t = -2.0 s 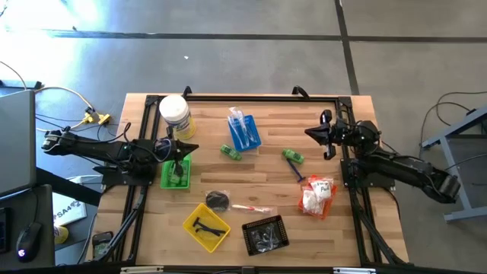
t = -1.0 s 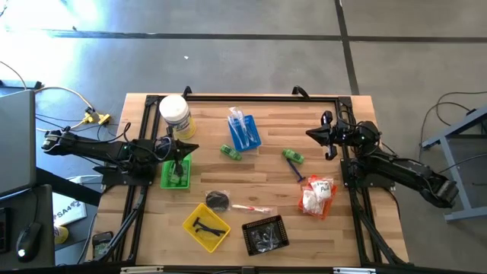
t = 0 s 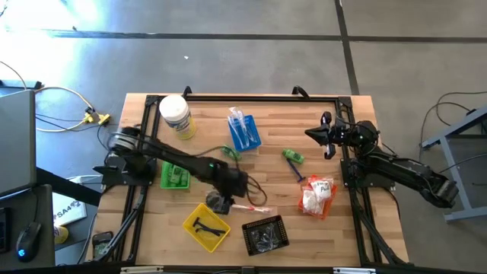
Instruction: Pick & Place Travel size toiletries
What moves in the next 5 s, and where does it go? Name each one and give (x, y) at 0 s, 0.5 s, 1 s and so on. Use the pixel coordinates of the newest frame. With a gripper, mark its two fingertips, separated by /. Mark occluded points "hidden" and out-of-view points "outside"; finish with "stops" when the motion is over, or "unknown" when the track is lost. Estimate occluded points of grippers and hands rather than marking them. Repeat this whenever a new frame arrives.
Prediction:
wrapped red and white toothbrush: (252, 209) (252, 209) (252, 209) (252, 208) (252, 201) (253, 176) (255, 150) (255, 128) (249, 123) (244, 118) (242, 119)
round black item in clear wrapper: (218, 200) (218, 200) (218, 200) (218, 200) (217, 200) (214, 198) (211, 196) stops
robot's left gripper: (238, 196)/(236, 203) (246, 198)/(241, 211) (246, 202)/(241, 214) (244, 202)/(242, 208) (241, 203)/(241, 204) (246, 186)/(246, 187) (247, 152)/(247, 153) (250, 132)/(251, 133) (241, 127)/(242, 127) stops
robot's right gripper: (305, 132)/(305, 132) (304, 134)/(304, 134) (304, 132)/(304, 132) (304, 131)/(304, 131) (304, 132)/(304, 131) (303, 136)/(303, 136) (301, 141)/(301, 141) stops

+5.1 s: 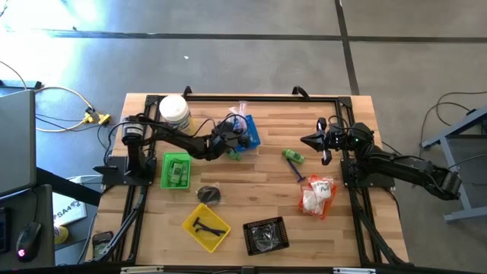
robot's left gripper: (242, 129)/(243, 130) (246, 129)/(249, 130) (247, 132)/(250, 133) (250, 131)/(250, 131) (240, 133)/(240, 133) (238, 131)/(238, 131) (239, 133)/(241, 133) (239, 129)/(244, 132) (225, 155)/(225, 156) (200, 139)/(200, 139) (196, 146)/(196, 146)

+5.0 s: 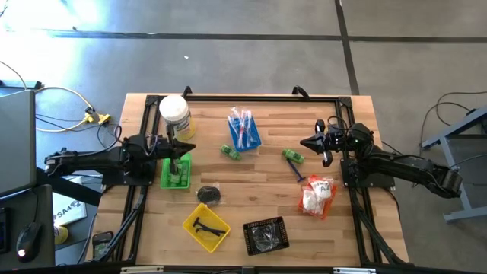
small green bottle: (293, 156) (293, 156) (293, 156) (293, 156) (293, 156) (293, 156) (293, 156) (293, 156) (292, 156) (284, 154) (269, 153)
robot's right gripper: (300, 142)/(300, 142) (300, 143)/(300, 143) (299, 144)/(299, 144) (298, 146)/(298, 146) (282, 141)/(282, 141) (280, 142)/(280, 142) (294, 148)/(295, 147) (294, 162)/(300, 151) (294, 164)/(299, 155) (291, 158)/(294, 152) (265, 146)/(266, 141)

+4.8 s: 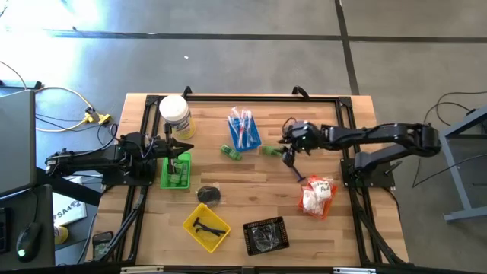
small green bottle: (272, 151) (265, 156) (265, 158) (264, 159) (267, 165) (270, 172) (269, 172) (268, 173) stops
robot's right gripper: (276, 151)/(278, 144) (270, 150)/(271, 147) (269, 157)/(266, 146) (268, 158)/(262, 148) (270, 172)/(265, 162) (269, 175)/(263, 165) (264, 174)/(266, 163) (266, 178)/(270, 168) (264, 177)/(267, 166) (267, 172)/(273, 163) (267, 177)/(272, 168)

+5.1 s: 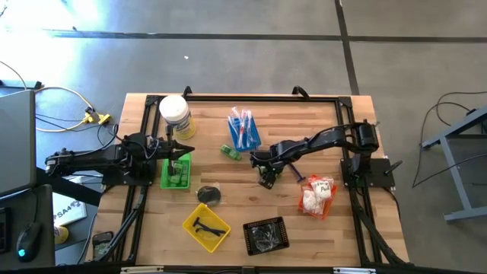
small green bottle: (265, 173) (263, 172) (241, 166) (228, 153) (226, 149) (226, 149) (225, 150) (214, 146) (196, 140) (185, 143) (172, 157)
robot's left gripper: (195, 149)/(195, 149) (195, 149)/(195, 149) (194, 146)/(194, 146) (206, 145)/(204, 161) (228, 137)/(226, 158) (232, 145)/(230, 157) (231, 148)/(229, 156) (228, 145)/(227, 152) (207, 136)/(208, 142) (191, 138)/(193, 142) (180, 150)/(183, 152)
robot's right gripper: (267, 178)/(272, 169) (264, 176)/(266, 170) (241, 174)/(242, 166) (224, 159)/(224, 150) (222, 157)/(222, 148) (222, 157)/(221, 147) (223, 156)/(223, 147) (227, 163)/(227, 147) (236, 155)/(238, 145) (267, 144)/(267, 142) (290, 141)/(290, 141)

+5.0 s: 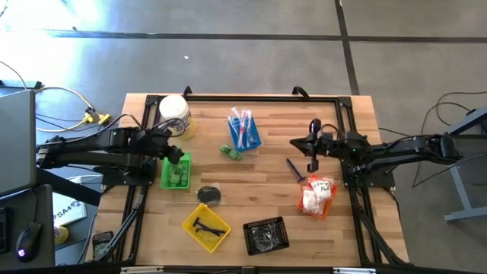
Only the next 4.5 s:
small green bottle: (172, 157) (169, 164) (169, 169) stops
robot's left gripper: (180, 150)/(183, 152) (173, 161)/(178, 163) (172, 162)/(178, 163) (170, 160)/(180, 164) (193, 140)/(196, 150) (201, 142)/(201, 142) (198, 146)/(198, 146) (190, 139)/(190, 139) (193, 145)/(193, 145) (194, 147)/(194, 147)
robot's right gripper: (290, 141)/(290, 141) (289, 143)/(289, 143) (289, 144)/(289, 144) (290, 146)/(290, 146) (290, 149)/(290, 148) (291, 142)/(291, 142) (300, 138)/(300, 138) (303, 138)/(303, 138) (301, 140)/(301, 140) (297, 137)/(297, 137)

